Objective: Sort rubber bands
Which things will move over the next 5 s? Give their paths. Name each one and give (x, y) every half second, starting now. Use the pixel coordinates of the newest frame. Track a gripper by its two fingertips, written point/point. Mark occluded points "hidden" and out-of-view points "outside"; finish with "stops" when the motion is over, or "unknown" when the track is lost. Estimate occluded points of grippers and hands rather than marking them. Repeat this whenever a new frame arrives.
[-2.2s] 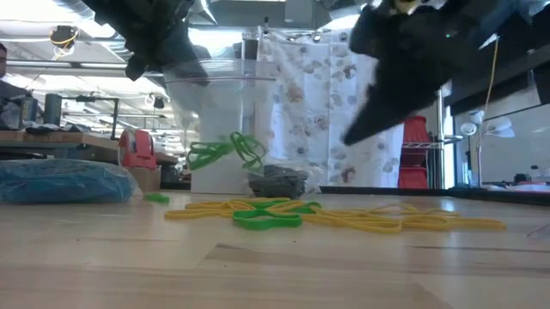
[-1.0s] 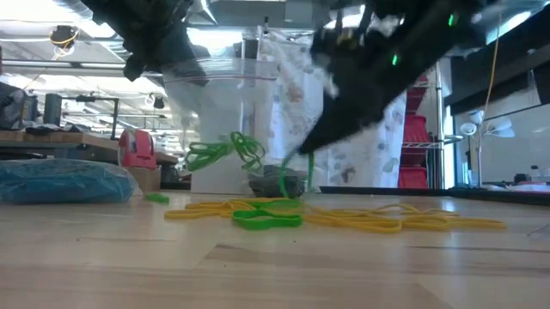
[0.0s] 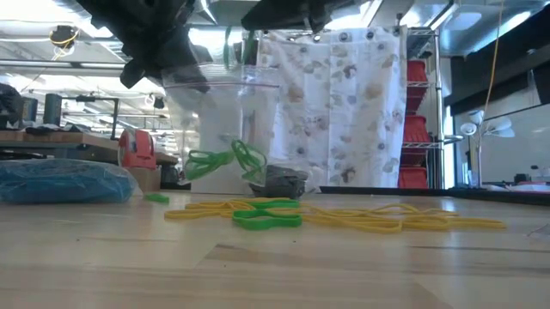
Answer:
clear zip bag: (220, 124) (219, 125) (219, 126) (219, 126) (221, 124) (223, 122) (226, 118) (229, 107) (226, 86) (220, 84) (217, 84)
green rubber band: (240, 53) (232, 83) (224, 113) (220, 130) (222, 127) (225, 125) (227, 123) (222, 118) (222, 96) (216, 98) (208, 106)
green rubber band: (265, 203) (265, 203) (265, 203) (261, 173) (251, 99) (242, 24) (249, 122) (255, 140) (257, 116) (251, 118) (243, 124)
robot's left gripper: (208, 89)/(208, 89) (206, 90)/(206, 90) (207, 89)/(207, 89) (207, 89)/(207, 89) (207, 89)/(207, 89) (208, 87)/(208, 87) (216, 79)/(216, 79) (217, 76)/(217, 76) (208, 51)/(208, 51) stops
robot's right gripper: (243, 25)/(245, 27) (278, 49)/(281, 55) (308, 184)/(308, 178) (291, 211)/(291, 208) (299, 179)/(299, 179) (275, 29)/(275, 29) (253, 29)/(255, 34) (252, 21)/(258, 33) (288, 96)/(283, 107) (262, 220)/(264, 217) (260, 200)/(260, 199)

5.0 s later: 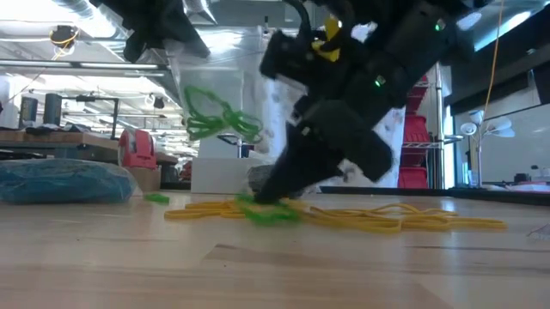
clear zip bag: (217, 84) (217, 85) (205, 106) (205, 111) (204, 116) (204, 117) (203, 117) (203, 118) (202, 113) (196, 92) (190, 70)
green rubber band: (208, 106) (208, 106) (188, 121) (193, 125) (193, 131) (192, 131) (191, 132) (191, 132) (190, 128) (188, 106) (186, 84)
green rubber band: (243, 124) (244, 125) (226, 145) (228, 148) (227, 156) (227, 156) (226, 156) (226, 156) (224, 152) (216, 129) (207, 106)
green rubber band: (267, 211) (250, 114) (229, 112) (280, 195) (283, 212) (282, 212) (283, 212) (278, 167) hidden hidden hidden
yellow rubber band: (272, 207) (261, 152) (252, 160) (268, 198) (269, 207) (269, 207) (270, 207) (276, 203) (279, 214) stops
robot's left gripper: (209, 53)/(209, 53) (208, 53)/(208, 53) (196, 69)/(196, 69) (194, 73)/(194, 73) (195, 82)/(195, 82) (195, 82)/(195, 82) (195, 82)/(195, 82) (195, 82)/(195, 82) (195, 82)/(195, 82) (194, 85)/(194, 85) (194, 47)/(194, 47)
robot's right gripper: (260, 200)/(260, 199) (245, 92)/(245, 91) (236, 96)/(236, 96) (277, 217)/(278, 217) (269, 195)/(270, 193) (271, 181)/(263, 176) (260, 215)/(257, 212) (274, 111)/(274, 111) outside (216, 30)/(219, 32) (234, 27)/(240, 33)

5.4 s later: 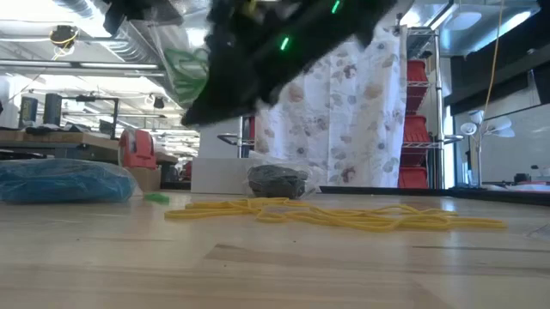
clear zip bag: (185, 53) (176, 53) (167, 53) (169, 57) (175, 72) (188, 102) (198, 108) (206, 107) (215, 107) (221, 97) (229, 84)
green rubber band: (184, 67) (173, 72) (163, 78) (165, 85) (166, 94) (171, 117) (179, 123) (187, 123) (194, 124) (203, 119) (205, 106)
green rubber band: (200, 88) (190, 91) (181, 94) (181, 100) (187, 115) (205, 140) (218, 146) (228, 145) (238, 145) (250, 144) (261, 136)
green rubber band: (191, 74) (181, 78) (172, 83) (173, 90) (176, 104) (186, 128) (194, 133) (202, 133) (209, 132) (211, 131) (220, 123)
green rubber band: (156, 198) hidden hidden (144, 198) (153, 195) (210, 155) (221, 123) (219, 95) (216, 67) (234, 92) (236, 94)
robot's left gripper: (182, 19)/(182, 19) (184, 28)/(184, 28) (187, 34)/(187, 34) (186, 36)/(186, 36) (179, 46)/(179, 46) (183, 70)/(183, 70) (186, 68)/(186, 68) (210, 75)/(210, 75) (215, 61)/(215, 61) (213, 62)/(213, 62) (216, 54)/(216, 54)
robot's right gripper: (188, 122)/(199, 123) (168, 183)/(180, 183) (140, 208)/(154, 206) (151, 213)/(152, 213) (168, 178)/(168, 178) (222, 142)/(222, 142) (289, 96)/(289, 96) outside (225, 44)/(225, 45) (271, 14)/(275, 23) (292, 60)/(297, 64)

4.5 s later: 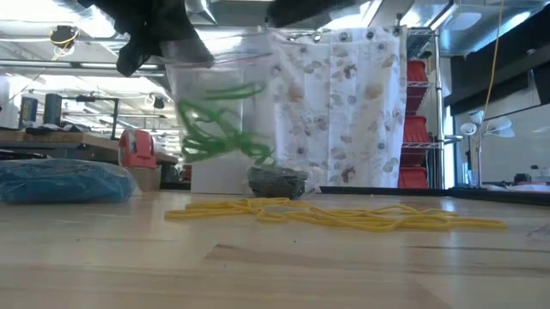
clear zip bag: (221, 97) (229, 84) (228, 82) (226, 84) (225, 86) (223, 89) (220, 93) (217, 97) (216, 101) (217, 106) (225, 97)
green rubber band: (203, 119) (205, 106) (204, 107) (205, 108) (206, 108) (207, 112) (206, 121) (206, 131) (205, 138) (205, 142) (211, 134)
green rubber band: (250, 144) (261, 136) (261, 136) (261, 137) (260, 138) (263, 139) (272, 143) (282, 146) (287, 149) (288, 151) (295, 138)
green rubber band: (211, 131) (220, 123) (219, 122) (219, 123) (220, 125) (221, 131) (225, 144) (229, 157) (231, 166) (231, 169) (236, 158)
green rubber band: (234, 92) (236, 94) (233, 93) (236, 94) (238, 95) (240, 103) (240, 119) (240, 136) (241, 147) (242, 150) (245, 140)
robot's left gripper: (213, 62)/(213, 62) (216, 54)/(216, 54) (220, 50)/(220, 50) (225, 39)/(225, 39) (224, 41)/(224, 41) (200, 50)/(200, 50) (183, 51)/(180, 41) outside (267, 41)/(272, 8) (267, 73)/(273, 54) (267, 57)/(267, 56)
robot's right gripper: (271, 14)/(275, 23) (292, 60)/(297, 64) (275, 55)/(282, 60) (267, 40)/(274, 47) (261, 42)/(265, 45) (285, 44)/(285, 44) (286, 50)/(286, 50) (284, 45)/(284, 45) (282, 43)/(282, 43) (282, 46)/(282, 46) (280, 40)/(280, 41)

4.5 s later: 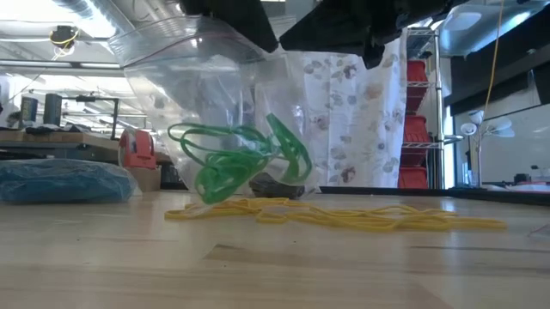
clear zip bag: (217, 106) (225, 97) (233, 89) (241, 81) (229, 88) (217, 100) (218, 96) (224, 90) (231, 86) (240, 92) (240, 93)
green rubber band: (205, 142) (211, 134) (216, 126) (221, 118) (208, 126) (195, 141) (194, 139) (203, 133) (214, 130) (233, 137) (223, 138)
green rubber band: (288, 151) (295, 138) (303, 125) (310, 112) (294, 122) (275, 138) (279, 134) (291, 125) (300, 119) (306, 116) (304, 118)
green rubber band: (231, 169) (236, 158) (240, 148) (245, 137) (229, 144) (210, 156) (215, 157) (227, 150) (238, 146) (257, 150) (248, 150)
green rubber band: (242, 150) (245, 140) (249, 131) (253, 121) (237, 129) (218, 142) (222, 141) (235, 135) (247, 130) (262, 133) (254, 135)
robot's left gripper: (267, 73)/(273, 54) (267, 57)/(267, 56) (263, 40)/(263, 40) (283, 18)/(283, 18) (286, 16)/(286, 16) (266, 37)/(266, 37) (263, 40)/(263, 40) (264, 32)/(264, 32) (273, 26)/(273, 26) (249, 52)/(248, 45) (243, 58)/(243, 58)
robot's right gripper: (282, 46)/(282, 46) (280, 40)/(280, 41) (310, 20)/(311, 31) (288, 5)/(292, 18) (288, 22)/(288, 22) (297, 32)/(297, 32) (298, 30)/(298, 32) (278, 4)/(281, 22) (271, 33)/(271, 34) stops

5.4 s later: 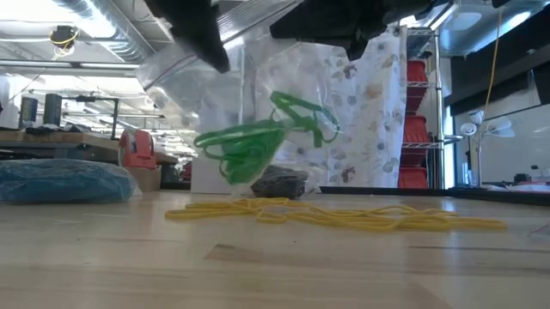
clear zip bag: (243, 95) (242, 93) (244, 96) (244, 96) (254, 100) (264, 104) (285, 114) (354, 148) (407, 174) (412, 175) (426, 184)
green rubber band: (229, 141) (222, 140) (228, 146) (228, 146) (238, 148) (247, 150) (268, 156) (333, 174) (383, 189) (376, 189) (372, 183)
green rubber band: (305, 120) (302, 118) (306, 123) (306, 123) (314, 125) (322, 126) (338, 133) (384, 161) (420, 182) (407, 184) (386, 190)
green rubber band: (252, 154) (246, 150) (251, 157) (251, 157) (261, 159) (271, 160) (290, 164) (349, 179) (395, 192) (386, 195) (376, 197)
green rubber band: (257, 137) (253, 136) (257, 142) (257, 142) (266, 143) (275, 145) (295, 150) (353, 170) (399, 187) (392, 189) (383, 185)
robot's left gripper: (227, 71)/(226, 66) (217, 76)/(217, 76) (196, 87)/(193, 83) (189, 87)/(189, 86) (173, 96)/(168, 92) (172, 94)/(171, 94) (155, 70)/(150, 67) (199, 76)/(198, 75) (208, 101)/(209, 104) (223, 97)/(224, 98) (220, 102)/(221, 103)
robot's right gripper: (272, 36)/(272, 36) (272, 37)/(272, 37) (273, 39)/(273, 39) (273, 40)/(273, 40) (273, 40)/(273, 40) (273, 40)/(273, 40) (311, 61)/(311, 61) (396, 137)/(396, 137) (415, 169)/(421, 166) (448, 116)/(433, 128) outside

